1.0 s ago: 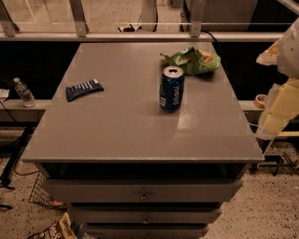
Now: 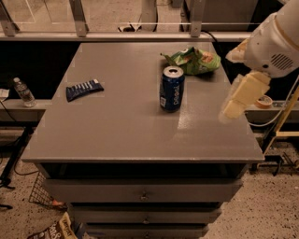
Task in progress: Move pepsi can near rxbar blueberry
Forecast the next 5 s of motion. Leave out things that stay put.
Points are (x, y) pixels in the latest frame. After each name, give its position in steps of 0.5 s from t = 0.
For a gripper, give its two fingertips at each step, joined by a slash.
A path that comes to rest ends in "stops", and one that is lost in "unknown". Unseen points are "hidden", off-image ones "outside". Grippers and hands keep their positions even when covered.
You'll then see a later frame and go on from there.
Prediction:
blue Pepsi can: (172, 89) (172, 89) (172, 89) (172, 89) (172, 89) (171, 90) (168, 92) (161, 88) (157, 84) (144, 74) (125, 62)
robot gripper: (224, 119)/(227, 57) (203, 115)/(205, 59) (189, 112)/(189, 61) (181, 111)/(183, 59) (176, 111)/(178, 62) (171, 108)/(174, 67) (165, 98)/(169, 73) (159, 95)/(163, 68) (156, 90)/(159, 62) (142, 81)/(146, 53) (122, 68)/(126, 41)

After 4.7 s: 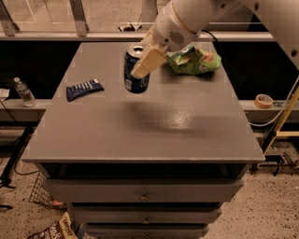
blue Pepsi can: (137, 69) (118, 59) (109, 64) (103, 73) (96, 75) (95, 76) (95, 78) (94, 80) (93, 81) stops
robot gripper: (135, 75)/(139, 47) (115, 64)/(120, 38) (104, 68)/(109, 44) (98, 77)/(102, 53) (91, 79)/(96, 56) (90, 81)/(95, 57) (90, 83)/(95, 60) (89, 84)/(94, 61) (88, 86)/(93, 62) (91, 87)/(97, 60) (100, 89)/(108, 53)

